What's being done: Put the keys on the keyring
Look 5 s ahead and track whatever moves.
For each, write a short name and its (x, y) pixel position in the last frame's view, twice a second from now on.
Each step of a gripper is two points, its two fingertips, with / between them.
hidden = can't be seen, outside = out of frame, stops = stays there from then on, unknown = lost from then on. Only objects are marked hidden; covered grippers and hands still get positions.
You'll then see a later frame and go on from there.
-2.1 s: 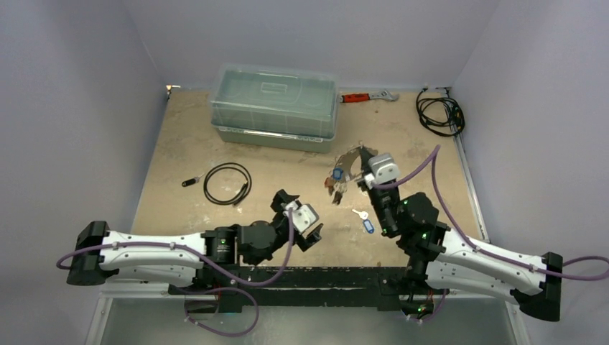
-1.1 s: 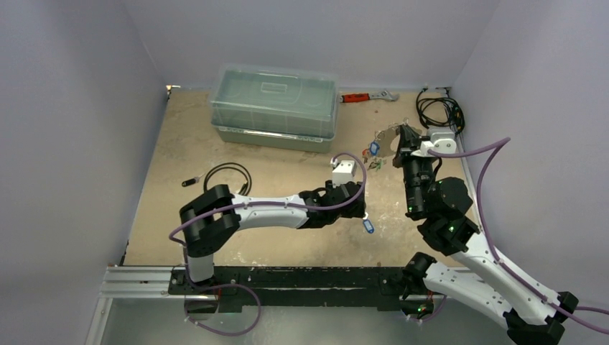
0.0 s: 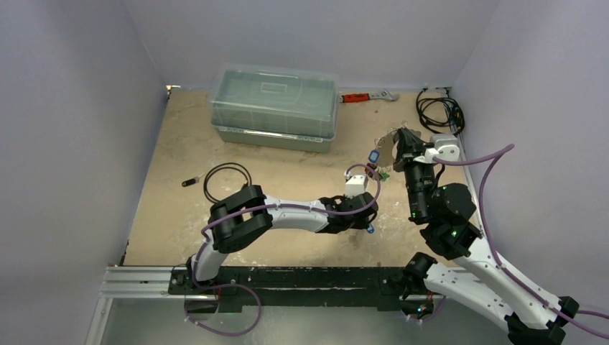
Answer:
metal keyring plate with tagged keys: (385, 151) (385, 151) (384, 152) (377, 154) (367, 157) (347, 162) (324, 191) (307, 211) (298, 227) (294, 232) (292, 234)
key with blue tag: (366, 223) (366, 223) (371, 221) hidden hidden (280, 183) (273, 194) (273, 205) (277, 214) (279, 222) (281, 224)
robot's left gripper: (361, 218)/(367, 218) (361, 216)/(366, 216) (365, 215)/(366, 215) (343, 211)/(344, 211) (311, 195)/(312, 196) (278, 175)/(279, 176) (272, 191)/(273, 192) (275, 202)/(275, 204) (278, 213)/(278, 214) (279, 220)/(279, 221) (281, 224)/(281, 225)
robot's right gripper: (402, 127)/(402, 127) (399, 127)/(399, 127) (397, 127)/(397, 127) (393, 128)/(393, 128) (379, 130)/(379, 130) (353, 139)/(353, 139) (326, 170)/(326, 170) (308, 196)/(308, 196) (297, 212)/(297, 212) (294, 222)/(294, 222) (290, 223)/(290, 223)

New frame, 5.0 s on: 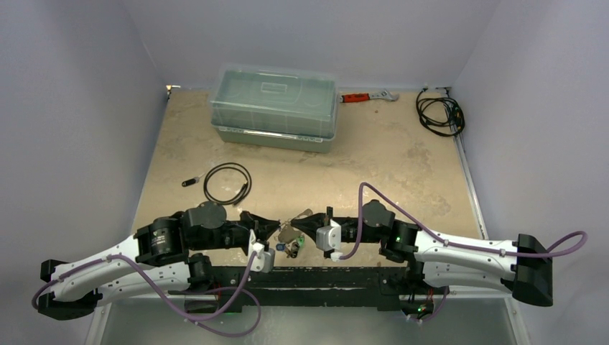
key with blue tag: (281, 224) (282, 224) (282, 223) (282, 222) (282, 220) (282, 219) (282, 220) (283, 221) (284, 223) (286, 225) (293, 221)
robot's left gripper: (281, 224)/(281, 225) (281, 223)/(281, 225) (282, 223)/(282, 224) (284, 223)/(284, 224) (284, 224)/(284, 225) (285, 223)/(285, 225) (284, 224)/(284, 225) (284, 223)/(283, 224) (283, 222)/(283, 224) (280, 210)/(280, 230) (276, 193)/(284, 217)

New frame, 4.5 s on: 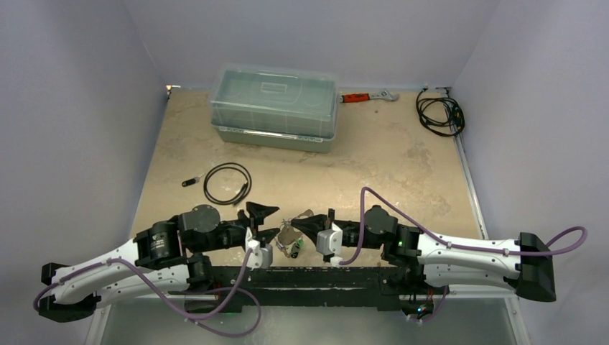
metal keyring plate with tagged keys: (291, 235) (296, 232) (299, 228) (297, 227) (297, 225) (298, 224) (298, 224) (296, 223) (294, 226) (296, 221) (293, 219)
key with blue tag: (286, 225) (293, 221) (298, 213) (297, 216) (297, 214) (297, 212) stops
robot's left gripper: (280, 210)/(280, 229) (274, 192)/(282, 216) (283, 188)/(287, 203) (288, 195)/(290, 212) (292, 201)/(292, 212) (294, 202)/(294, 211) (295, 204)/(295, 211) (293, 209)/(293, 210) stops
robot's right gripper: (290, 223)/(290, 223) (297, 221)/(297, 221) (304, 210)/(304, 210) (301, 214)/(301, 214) (300, 213)/(300, 213) (301, 211)/(301, 211) (300, 210)/(300, 210) (298, 212)/(298, 212) (298, 211)/(302, 194) (295, 211)/(296, 200) (293, 208)/(294, 202)

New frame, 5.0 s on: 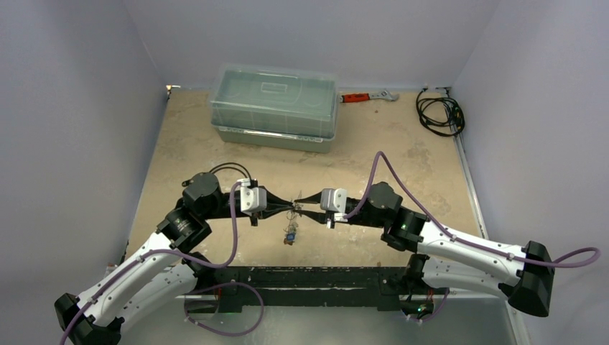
robot's left gripper: (293, 204)/(293, 206) (293, 203)/(293, 204) (285, 187)/(289, 218) (290, 196)/(291, 217) (290, 200)/(290, 212) (292, 204)/(292, 211) (292, 206)/(292, 208) (291, 205)/(291, 207) (290, 199)/(290, 201) (288, 203)/(288, 205) (290, 208)/(290, 209)
robot's right gripper: (293, 209)/(294, 201) (293, 204)/(293, 204) (300, 201)/(300, 201) (300, 202)/(300, 202) (295, 209)/(295, 209) (294, 209)/(294, 209) (291, 208)/(291, 208) (293, 216)/(295, 198) (284, 208)/(285, 188) (292, 213)/(291, 201) (288, 210)/(288, 200)

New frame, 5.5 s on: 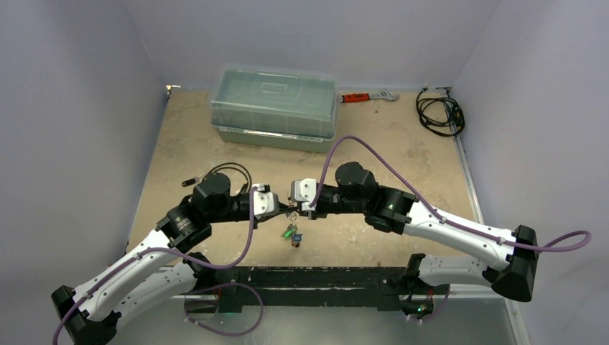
metal keyring plate with tagged keys: (292, 221) (292, 221) (292, 221) (294, 221) (303, 209) (295, 217) stops
key with blue tag: (289, 207) (289, 207) (289, 207) (289, 208) (299, 199) (291, 206) stops
robot's left gripper: (290, 208)/(290, 210) (289, 208)/(290, 210) (290, 209)/(290, 210) (290, 203)/(292, 217) (285, 194)/(289, 216) (286, 195)/(289, 208) (288, 197)/(290, 208) stops
robot's right gripper: (288, 206)/(288, 198) (289, 206)/(289, 201) (290, 205)/(290, 205) (292, 203)/(292, 203) (300, 195)/(300, 195) (294, 202)/(294, 202) (290, 207)/(290, 207) (290, 207)/(290, 207) (289, 208)/(289, 208) (287, 207)/(288, 197) (290, 188)/(294, 167)

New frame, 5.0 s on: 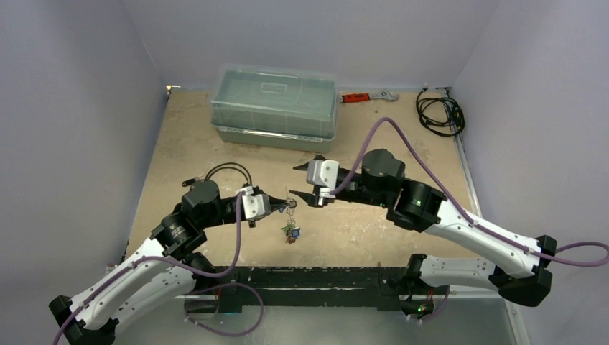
robot's left gripper: (287, 202)/(287, 203) (286, 197)/(286, 198) (287, 202)/(287, 203) (287, 202)/(287, 204) (274, 187)/(281, 210) (277, 182)/(286, 218) (261, 172)/(278, 206) (276, 186)/(284, 214) (283, 195)/(286, 212) (286, 201)/(287, 208) (286, 202)/(288, 209)
robot's right gripper: (289, 189)/(293, 168) (291, 205)/(291, 189) (288, 204)/(287, 192) (287, 200)/(287, 200) (295, 203)/(295, 203) (292, 202)/(292, 202) (295, 205)/(295, 205) (289, 207)/(289, 207) stops

